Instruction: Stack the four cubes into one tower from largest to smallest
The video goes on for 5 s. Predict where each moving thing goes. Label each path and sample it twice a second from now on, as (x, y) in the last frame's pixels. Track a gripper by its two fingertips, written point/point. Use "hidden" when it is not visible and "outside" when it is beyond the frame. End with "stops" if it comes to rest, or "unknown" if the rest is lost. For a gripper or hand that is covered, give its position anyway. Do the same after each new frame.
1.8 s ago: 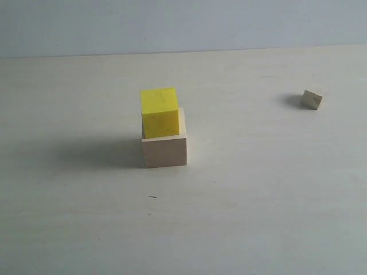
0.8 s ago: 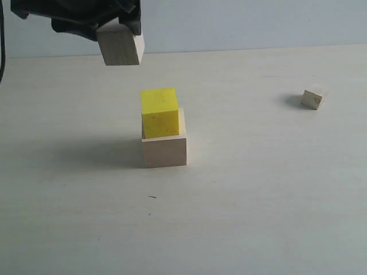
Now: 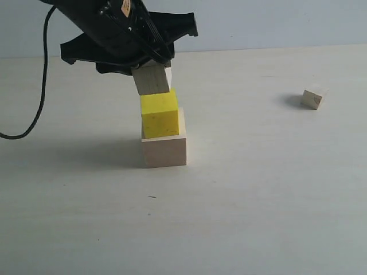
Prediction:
medium wooden cube: (152, 74) (153, 89) (155, 86) stops
robot's left gripper: (134, 69)/(170, 62) (135, 87)/(171, 78) (139, 85)/(174, 79) (137, 87)/(173, 81) (131, 96)/(178, 88) (126, 93)/(179, 83) (114, 52)/(171, 41) (98, 17)/(159, 12) outside outside outside

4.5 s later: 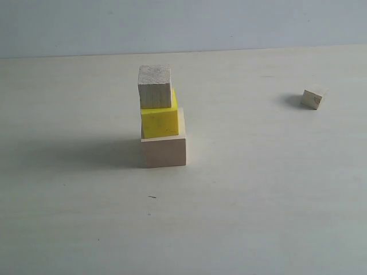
small wooden cube: (314, 97) (314, 97) (314, 97) (314, 97) (314, 97) (314, 97) (314, 97) (314, 97) (314, 97) (315, 94) (317, 84)
robot's right gripper: outside outside (330, 122)/(330, 122) (326, 95)/(326, 94) (332, 93)/(332, 93) (343, 80)/(343, 80) (316, 81)/(345, 71) (305, 90)/(337, 74) (309, 102)/(335, 89) (306, 103)/(328, 91) (307, 103)/(326, 90)

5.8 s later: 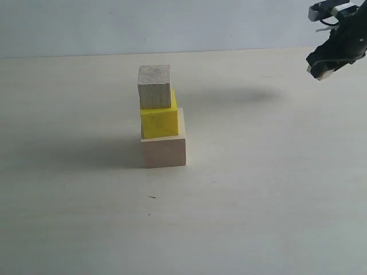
small wooden cube: (321, 68) (327, 45) (332, 22) (286, 26) (264, 29) (235, 40) (207, 53) (181, 56) (162, 49) (154, 53) (151, 54)
robot's right gripper: (312, 76)/(330, 70) (327, 37)/(350, 35) (316, 30)/(341, 26) (275, 38)/(301, 32) (249, 39)/(276, 33) (220, 51)/(248, 43) (188, 70)/(218, 62) (165, 65)/(196, 58) (138, 56)/(170, 51) (136, 66)/(168, 63) (130, 66)/(163, 64)

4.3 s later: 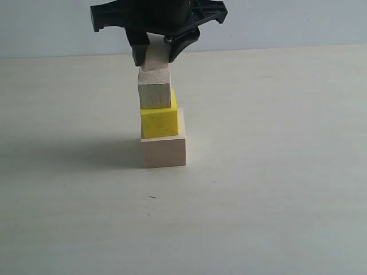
small wooden cube: (155, 52) (152, 53) (150, 56) (153, 61) (157, 55) (156, 63) (156, 65) (155, 65) (151, 67) stops
robot's right gripper: (136, 63)/(167, 60) (127, 69)/(160, 66) (133, 65)/(166, 63) (134, 73)/(166, 70) (140, 68)/(173, 67) (139, 71)/(171, 71) (137, 76)/(169, 76) (138, 77)/(169, 76) (123, 84)/(180, 80) (129, 63)/(188, 56) (135, 68)/(192, 59)

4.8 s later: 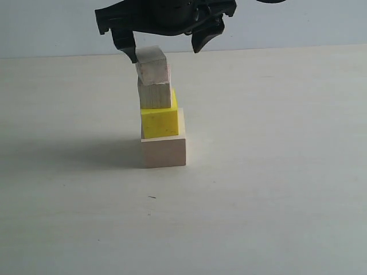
robot's right gripper: (135, 60)/(193, 51) (137, 72)/(193, 62) (138, 66)/(194, 59) (133, 41)/(192, 36) outside outside outside outside outside stops

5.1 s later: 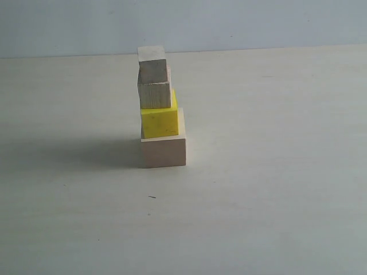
robot's right gripper: outside outside outside outside outside outside outside (349, 78)/(349, 78) outside outside outside

